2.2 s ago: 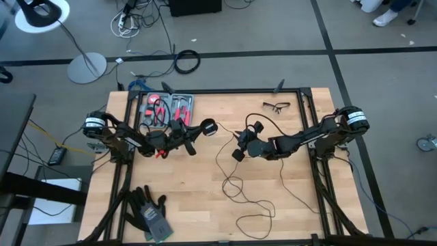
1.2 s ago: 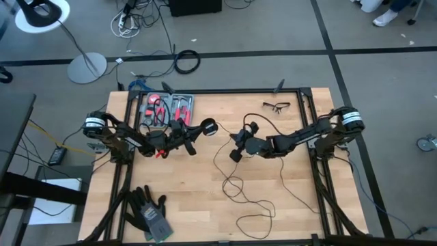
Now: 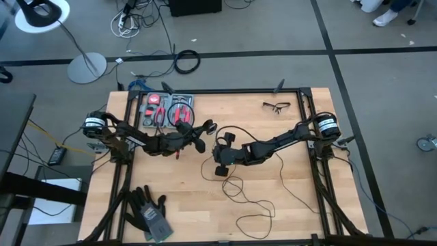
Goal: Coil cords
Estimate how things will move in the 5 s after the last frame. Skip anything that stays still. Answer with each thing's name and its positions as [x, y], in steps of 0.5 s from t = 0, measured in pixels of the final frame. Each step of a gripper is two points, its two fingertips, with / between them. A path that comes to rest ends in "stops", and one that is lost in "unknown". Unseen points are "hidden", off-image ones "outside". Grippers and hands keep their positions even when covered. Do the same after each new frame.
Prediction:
black cord spool: [210, 127] [205, 124] [206, 125] [208, 123] [209, 123] [212, 125] [214, 131] [215, 137] [217, 137] [218, 135] [217, 131]
robot's left gripper: [205, 127]/[205, 127] [200, 124]/[200, 124] [200, 125]/[200, 125] [203, 123]/[203, 123] [204, 122]/[204, 122] [206, 125]/[206, 125] [210, 133]/[210, 133] [210, 137]/[210, 137] [211, 134]/[211, 134] [215, 135]/[215, 135] [212, 127]/[212, 127]
robot's right gripper: [213, 152]/[213, 151] [221, 155]/[222, 153] [221, 143]/[223, 140] [219, 139]/[223, 134] [220, 138]/[220, 138] [209, 141]/[209, 141] [210, 144]/[210, 144] [217, 140]/[217, 140] [222, 142]/[222, 142] [226, 148]/[226, 148] [211, 148]/[211, 148]

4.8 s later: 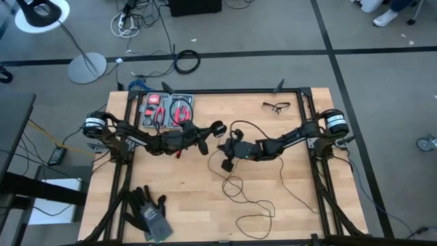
black cord spool: [218, 129] [216, 133] [213, 135] [211, 134] [209, 133] [207, 132] [207, 132] [208, 131] [209, 128] [212, 126] [214, 130]
robot's left gripper: [213, 128]/[213, 128] [211, 131]/[211, 131] [209, 137]/[209, 137] [209, 138]/[209, 138] [208, 133]/[208, 133] [202, 131]/[202, 131] [202, 131]/[202, 131] [203, 130]/[203, 130] [203, 129]/[203, 129] [207, 125]/[207, 125] [209, 129]/[209, 129]
robot's right gripper: [217, 147]/[217, 147] [209, 145]/[209, 145] [214, 142]/[214, 142] [223, 140]/[223, 139] [225, 145]/[225, 144] [230, 146]/[230, 145] [222, 142]/[225, 138] [222, 139]/[222, 139] [222, 138]/[222, 138] [213, 139]/[213, 139] [210, 140]/[210, 140]

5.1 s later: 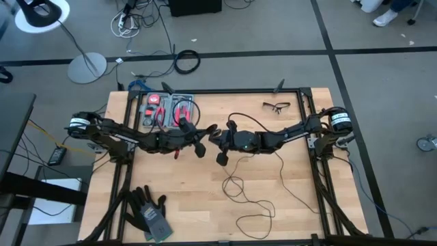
black cord spool: [214, 131] [212, 130] [214, 130] [214, 131] [214, 131] [215, 134] [216, 133] [214, 133] [212, 137] [210, 139] [208, 141]
robot's left gripper: [208, 130]/[208, 130] [207, 128]/[207, 128] [209, 130]/[209, 130] [208, 129]/[208, 129] [208, 130]/[208, 130] [208, 134]/[208, 134] [212, 131]/[212, 131] [209, 131]/[209, 131] [205, 136]/[205, 136] [204, 138]/[204, 138] [203, 141]/[203, 141]
robot's right gripper: [209, 140]/[209, 140] [233, 133]/[233, 133] [229, 148]/[230, 146] [219, 149]/[222, 145] [219, 148]/[219, 148] [219, 131]/[219, 131] [222, 138]/[222, 138] [202, 146]/[202, 146] [207, 143]/[207, 143] [210, 143]/[210, 142] [218, 149]/[219, 146]

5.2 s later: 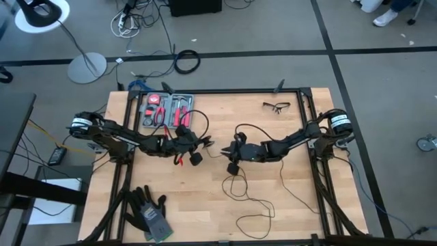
black cord spool: [208, 142] [208, 140] [209, 140] [210, 139] [211, 140] [211, 140] [212, 136] [212, 133] [212, 130] stops
robot's left gripper: [203, 140]/[203, 140] [204, 139]/[204, 139] [205, 138]/[205, 138] [206, 138]/[206, 138] [206, 138]/[206, 138] [206, 139]/[206, 139] [208, 136]/[208, 136] [207, 131]/[207, 131] [206, 128]/[206, 128] stops
robot's right gripper: [221, 153]/[222, 150] [223, 156]/[224, 152] [225, 156]/[225, 151] [226, 154]/[226, 154] [212, 151]/[212, 151] [219, 135]/[219, 135] [229, 143]/[229, 143] [229, 148]/[230, 148] [229, 152]/[230, 150] [229, 148]/[230, 146] [228, 147]/[230, 143]

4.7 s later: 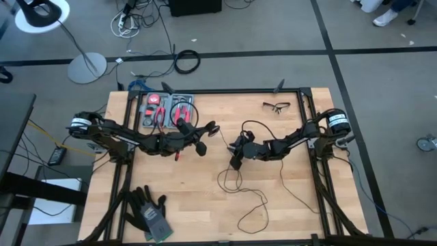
black cord spool: [212, 128] [214, 126] [214, 127] [210, 134] [210, 138] [211, 136] [210, 133] [210, 131] [209, 131] stops
robot's left gripper: [207, 128]/[207, 128] [208, 126]/[208, 126] [208, 126]/[208, 126] [205, 134]/[205, 134] [205, 137]/[205, 137] [205, 136]/[205, 136] [204, 131]/[204, 131] [204, 130]/[204, 130] [204, 129]/[204, 129] [203, 131]/[203, 131] [202, 137]/[202, 137]
robot's right gripper: [228, 148]/[229, 145] [229, 147]/[229, 146] [209, 154]/[209, 154] [201, 150]/[201, 150] [217, 131]/[217, 131] [222, 140]/[222, 140] [219, 144]/[220, 142] [220, 148]/[222, 145] [220, 149]/[220, 149] [201, 153]/[201, 153] [199, 143]/[199, 143]

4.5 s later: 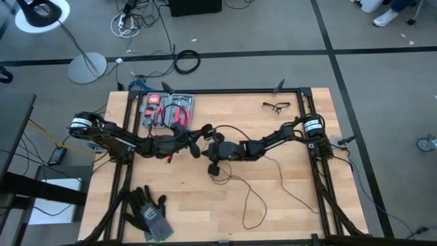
thin black cord: [236, 179] [235, 177] [234, 174] [234, 173] [234, 172] [234, 172] stops
robot's right gripper: [201, 153]/[201, 153] [199, 143]/[199, 143] [205, 136]/[205, 136] [219, 137]/[219, 137] [223, 140]/[224, 139] [222, 144]/[222, 142] [220, 147]/[220, 146] [221, 140]/[222, 138] [219, 144]/[220, 142] [219, 150]/[220, 148] [218, 147]/[219, 147]

